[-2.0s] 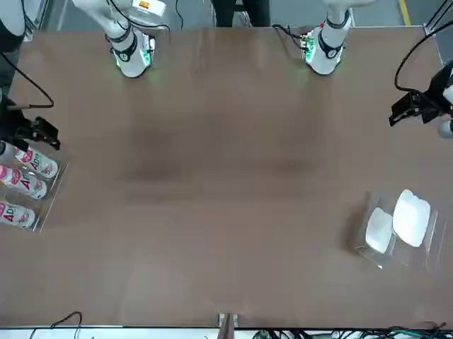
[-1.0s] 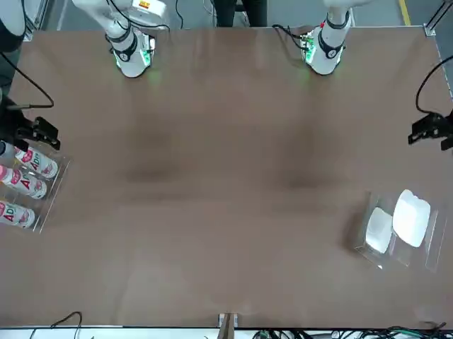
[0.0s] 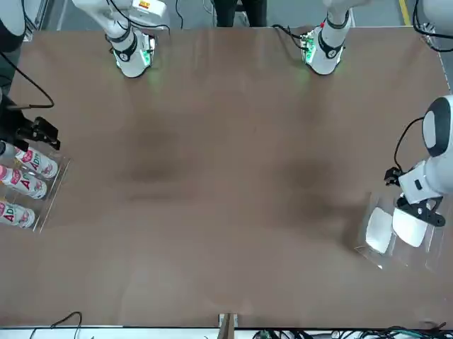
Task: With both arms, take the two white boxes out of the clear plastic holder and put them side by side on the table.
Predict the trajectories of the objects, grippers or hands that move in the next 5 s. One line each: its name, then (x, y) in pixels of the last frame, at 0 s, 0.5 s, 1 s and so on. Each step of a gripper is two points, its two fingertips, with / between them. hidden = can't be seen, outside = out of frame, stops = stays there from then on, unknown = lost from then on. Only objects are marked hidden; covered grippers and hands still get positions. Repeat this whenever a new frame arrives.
large white box: (411, 218) (411, 219) (411, 219) (414, 222) (399, 223) (343, 208) (286, 182) (232, 150) (225, 152) stops
left gripper: (7, 153)/(26, 148) (7, 153)/(26, 148) (7, 153)/(26, 148) (7, 153)/(26, 148) (7, 153)/(26, 148) (7, 153)/(26, 148) (14, 160)/(35, 156) (25, 172)/(50, 169) (75, 190)/(93, 187) (99, 197)/(115, 195) (126, 194)/(138, 196)
right gripper: (400, 210)/(418, 219) (396, 216)/(414, 225) (397, 221)/(409, 227) (401, 224)/(408, 227) (390, 224)/(395, 227) (334, 209)/(339, 211) (275, 182)/(280, 183) (219, 148)/(224, 149) (213, 149)/(217, 149) (210, 151)/(220, 152) (225, 169)/(241, 165)

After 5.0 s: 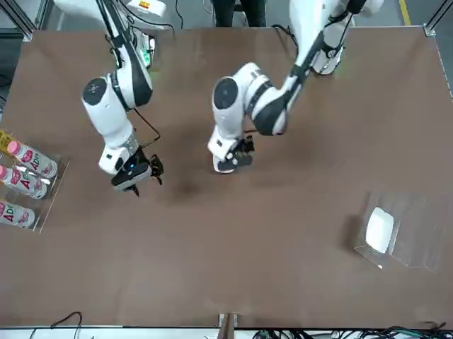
large white box: (224, 153) (224, 153) (224, 153) (224, 153) (224, 153) (224, 153) (224, 153) (224, 153) (224, 155) (205, 170) (185, 183)
small white box: (379, 230) (379, 230) (379, 230) (379, 230) (379, 230) (378, 231) (374, 230) (340, 214) (311, 197) (289, 181) (256, 160)
left gripper: (126, 194)/(138, 196) (163, 172)/(173, 175) (188, 161)/(198, 157) (202, 154)/(219, 146) (207, 156)/(226, 148) (210, 159)/(228, 153) (210, 162)/(224, 157) (213, 163)/(219, 161) (213, 164)/(217, 162) (191, 176)/(195, 175) (172, 185)/(175, 183)
right gripper: (225, 169)/(241, 165) (306, 207)/(325, 207) (345, 218)/(362, 225) (358, 229)/(372, 238) (364, 234)/(372, 239) (365, 235)/(369, 238) (362, 233)/(367, 236) (331, 218)/(335, 220) (302, 204)/(306, 206) (279, 190)/(283, 190) (245, 167)/(249, 167)

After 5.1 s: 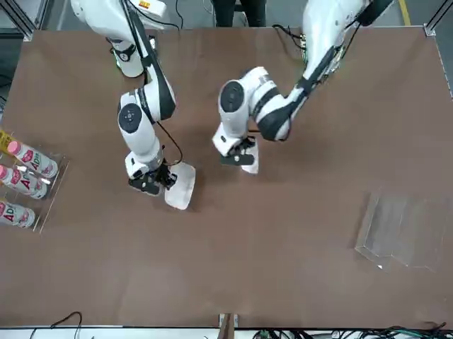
large white box: (180, 186) (179, 204) (177, 222) (175, 227) (174, 234) (175, 242) (178, 243) (180, 245) (182, 246) stops
small white box: (249, 155) (237, 154) (225, 153) stops
left gripper: (168, 187)/(171, 185) (166, 203)/(170, 200) (164, 218)/(168, 215) (162, 223)/(166, 221) (161, 229)/(165, 227) (163, 234)/(168, 232) (167, 236)/(171, 234) (170, 238)/(174, 236) (172, 239)/(176, 237) (173, 240)/(177, 240) (171, 243)/(179, 242)
right gripper: (238, 162)/(242, 162) (226, 160)/(230, 160) (214, 158)/(219, 158) (215, 167)/(229, 165) (250, 186)/(267, 182) (305, 208)/(324, 203) (331, 209)/(351, 206) (357, 211)/(378, 209) (387, 180)/(409, 179) (412, 135)/(436, 136) (418, 135)/(442, 136)

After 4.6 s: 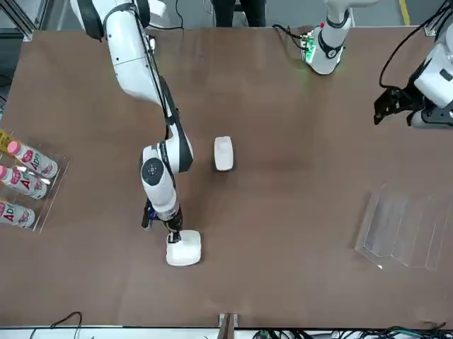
left gripper: (173, 241)/(177, 240) (171, 243)/(179, 243) (170, 238)/(183, 234) (171, 229)/(187, 220) (178, 219)/(193, 216) (193, 202)/(208, 196) (204, 178)/(219, 170) (209, 168)/(225, 161) (208, 166)/(224, 161) (211, 163)/(224, 159) (212, 160)/(224, 157)
right gripper: (418, 126)/(441, 127) (419, 138)/(442, 138) (416, 144)/(439, 144) (412, 148)/(435, 148) (412, 155)/(435, 152) (411, 155)/(434, 154) (412, 157)/(436, 155) stops

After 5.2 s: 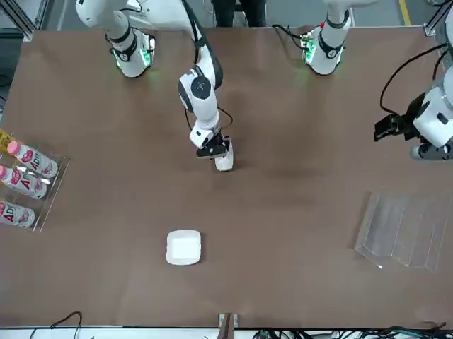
small white box: (224, 153) (224, 153) (224, 153) (222, 155) (218, 158) (191, 164) (161, 183) (147, 200) (137, 220) (132, 234) (134, 247)
left gripper: (212, 160)/(224, 157) (212, 160)/(222, 158) (214, 160)/(219, 159) (213, 161)/(217, 160) (207, 165)/(211, 164) (179, 165)/(183, 163) (150, 182)/(154, 179) (137, 197)/(141, 194) (127, 214)/(132, 212) (122, 228)/(127, 225) (123, 240)/(128, 238)
right gripper: (418, 156)/(442, 155) (431, 154)/(452, 153) (430, 158)/(452, 158) (430, 157)/(452, 156) (431, 157)/(452, 156) (430, 157)/(452, 156) (429, 157)/(451, 157) (425, 157)/(448, 157) stops

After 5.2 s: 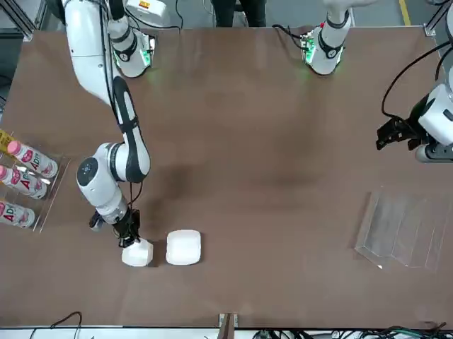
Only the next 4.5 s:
small white box: (137, 252) (139, 257) (146, 254) (149, 250) (148, 250) (146, 249) stops
left gripper: (126, 245)/(131, 243) (130, 249)/(135, 247) (138, 246)/(142, 244) (140, 244)/(145, 242) (139, 243)/(144, 242) (138, 243)/(143, 242) (137, 242)/(142, 241) (135, 242)/(141, 242) (132, 243)/(142, 244) (131, 244)/(142, 245)

